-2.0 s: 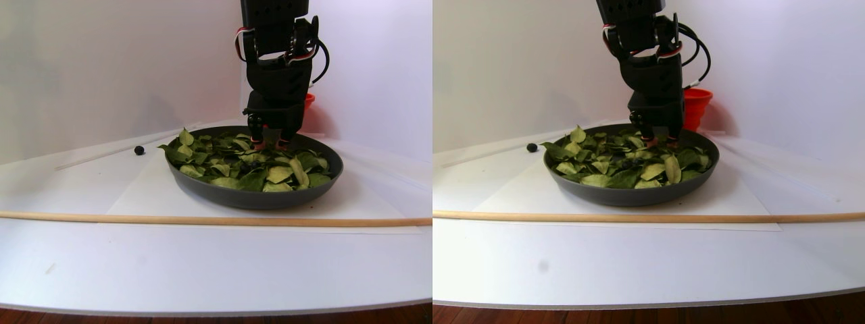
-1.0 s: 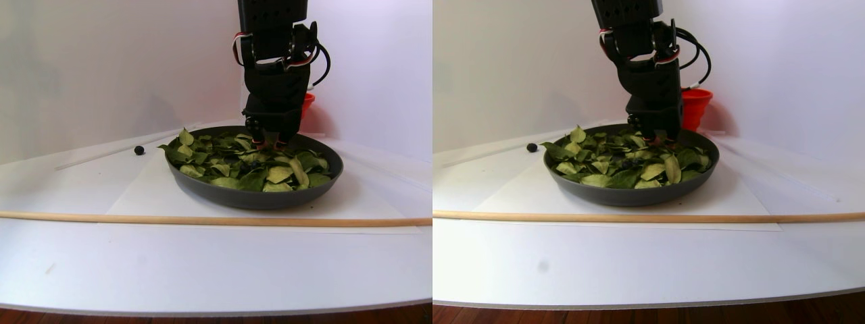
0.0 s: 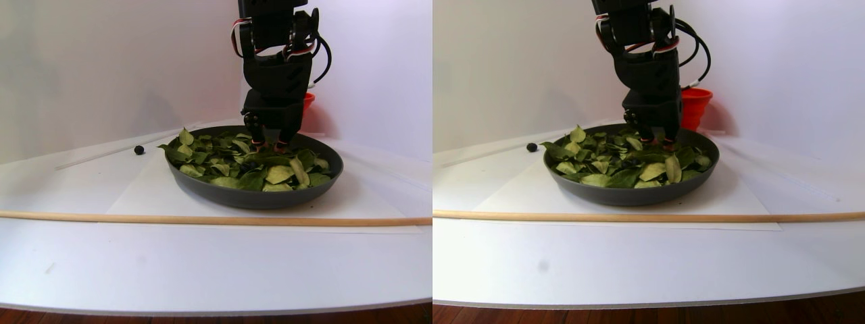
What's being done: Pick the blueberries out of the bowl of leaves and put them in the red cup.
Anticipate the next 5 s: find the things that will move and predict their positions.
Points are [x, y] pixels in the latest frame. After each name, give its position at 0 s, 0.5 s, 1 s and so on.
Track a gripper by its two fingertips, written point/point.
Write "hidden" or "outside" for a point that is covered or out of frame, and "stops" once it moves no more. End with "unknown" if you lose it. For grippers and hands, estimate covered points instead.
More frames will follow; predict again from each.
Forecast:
small green leaf: hidden [270, 143] [269, 134] [273, 127] [275, 113] [277, 100] [285, 85] [288, 85] hidden hidden hidden
black robot gripper: [261, 148]/[280, 150] [264, 139]/[278, 139] [262, 130]/[278, 128] [266, 120]/[283, 119] [269, 107]/[284, 105] [271, 93]/[286, 92] [276, 80]/[290, 79] [279, 83]/[294, 82] [277, 86]/[297, 84] [272, 86]/[293, 84] [266, 88]/[288, 86]

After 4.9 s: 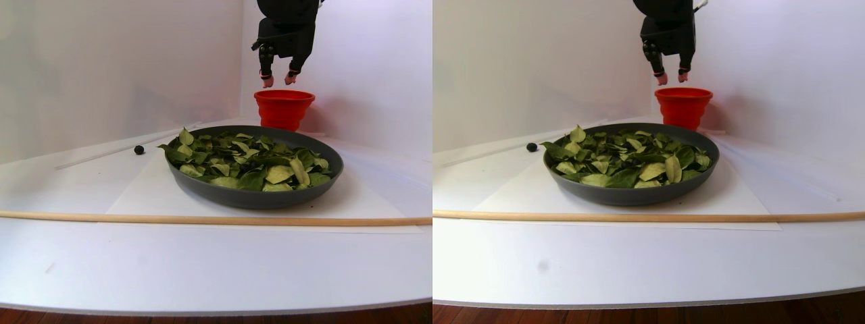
black robot gripper: [268, 86]/[289, 84] [259, 96]/[281, 94] [251, 106]/[273, 104] [246, 116]/[269, 115] [245, 127]/[268, 126] [244, 135]/[268, 134] [243, 141]/[268, 141] [244, 143]/[268, 143] stops

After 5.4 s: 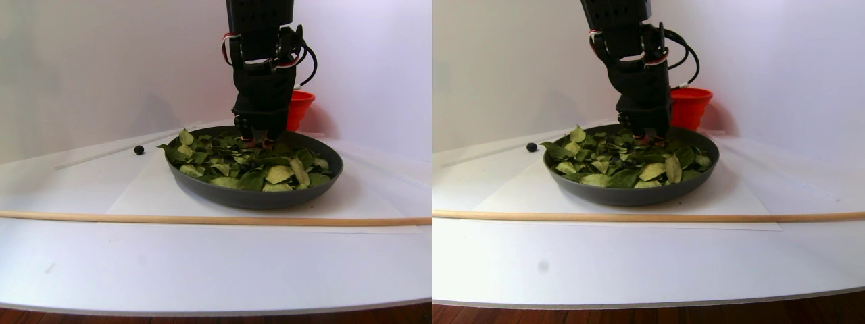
blueberry: [258, 147] [258, 139] [260, 128] [264, 118] [270, 109] [275, 90] [279, 78] [281, 79] hidden hidden hidden
black robot gripper: [249, 147]/[268, 147] [250, 139]/[267, 140] [252, 129]/[268, 128] [256, 120]/[272, 118] [262, 110]/[278, 109] [267, 92]/[283, 90] [271, 80]/[287, 78] [272, 81]/[289, 79] [271, 84]/[289, 82] [268, 85]/[289, 82] [268, 95]/[289, 92]

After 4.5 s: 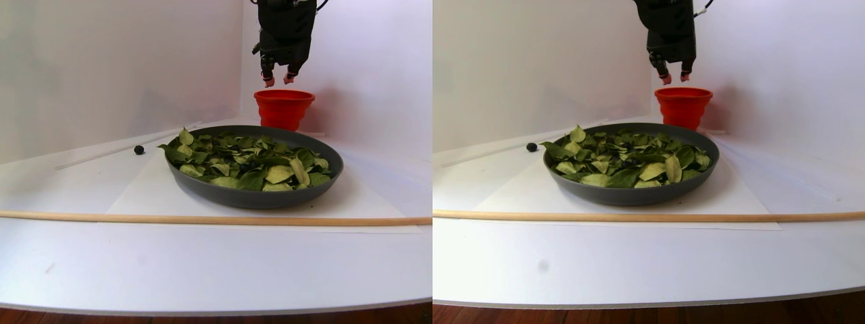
black robot gripper: [268, 85]/[289, 82] [268, 95]/[289, 92] [257, 92]/[278, 89] [247, 91]/[267, 89] [239, 97]/[260, 96] [233, 108]/[253, 106] [229, 111]/[250, 109] [227, 117]/[248, 114] [225, 131]/[247, 129] [223, 139]/[246, 138] [223, 142]/[246, 141]

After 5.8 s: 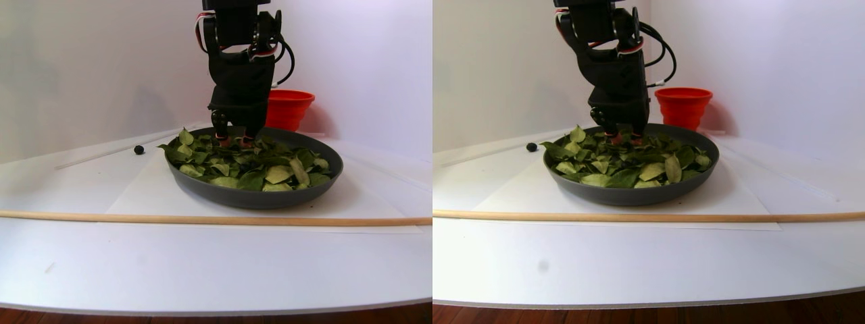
blueberry: hidden hidden hidden hidden hidden [235, 148] [236, 148] [236, 148] [238, 147] [244, 140] [248, 132]
black robot gripper: [222, 146]/[247, 146] [222, 146]/[247, 148] [222, 146]/[247, 148] [223, 147]/[247, 148] [224, 147]/[246, 148] [224, 147]/[245, 148] [225, 147]/[245, 148] [226, 147]/[246, 148] [228, 146]/[247, 147] [235, 140]/[253, 140] [240, 133]/[257, 132]

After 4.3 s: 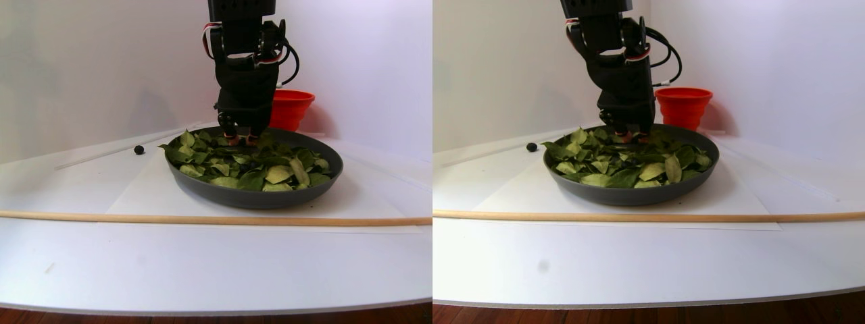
blueberry: [242, 143] [246, 136] [251, 124] [259, 119] [266, 108] [273, 94] [279, 82] [282, 81] [284, 87] [285, 89] hidden
black robot gripper: [232, 142]/[251, 143] [238, 136]/[256, 136] [242, 125]/[259, 124] [250, 121]/[267, 119] [257, 109]/[274, 107] [264, 95]/[281, 93] [271, 83]/[287, 80] [274, 84]/[290, 80] [276, 89]/[292, 86] stops

